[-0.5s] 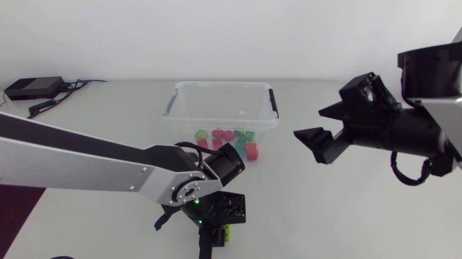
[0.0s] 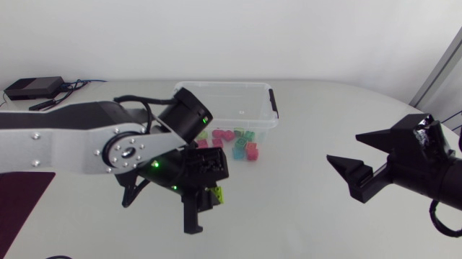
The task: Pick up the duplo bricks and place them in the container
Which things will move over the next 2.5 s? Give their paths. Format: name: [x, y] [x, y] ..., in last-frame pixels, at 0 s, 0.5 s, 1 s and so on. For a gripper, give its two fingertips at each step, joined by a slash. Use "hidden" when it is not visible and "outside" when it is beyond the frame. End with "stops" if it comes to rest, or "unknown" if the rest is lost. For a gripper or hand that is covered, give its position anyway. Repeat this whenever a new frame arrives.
lime green duplo brick: [216, 195] [208, 114] [202, 124] [198, 129] stops
robot's left gripper: [215, 195]/[216, 208] [206, 116]/[213, 125] [193, 97]/[206, 107] [152, 65]/[183, 80] [93, 60]/[135, 76] [37, 88]/[89, 103]
robot's right gripper: [322, 162]/[353, 141] [336, 155]/[372, 136] [343, 154]/[381, 137] [356, 153]/[400, 138] [365, 154]/[413, 141] [366, 161]/[414, 148]

